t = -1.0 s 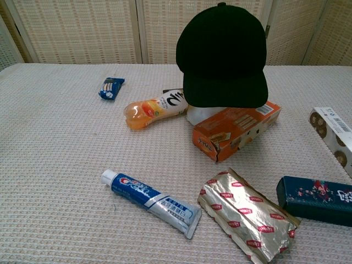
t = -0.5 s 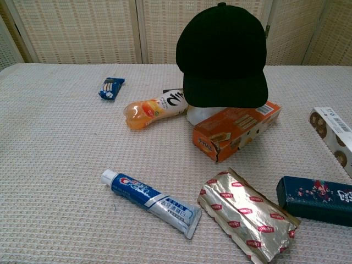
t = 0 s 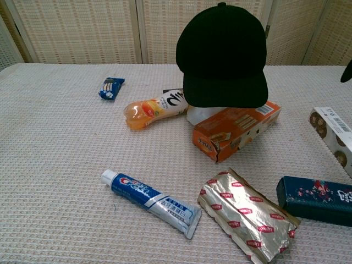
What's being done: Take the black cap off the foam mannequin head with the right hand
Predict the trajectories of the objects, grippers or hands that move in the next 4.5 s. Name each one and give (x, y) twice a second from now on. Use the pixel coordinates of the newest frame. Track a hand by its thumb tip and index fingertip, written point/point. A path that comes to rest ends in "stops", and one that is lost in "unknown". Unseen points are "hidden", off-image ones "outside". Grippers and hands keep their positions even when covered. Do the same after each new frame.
black baseball cap: (222, 57) (222, 57) (222, 57) (221, 55) (221, 37) (225, 26) (245, 20) (288, 32) (314, 66) (312, 90)
right robot hand: (351, 119)/(343, 81) (276, 121)/(266, 84) (249, 114)/(241, 78) (245, 101)/(236, 76) (252, 67)/(246, 42) (256, 23)/(252, 11) outside outside outside outside

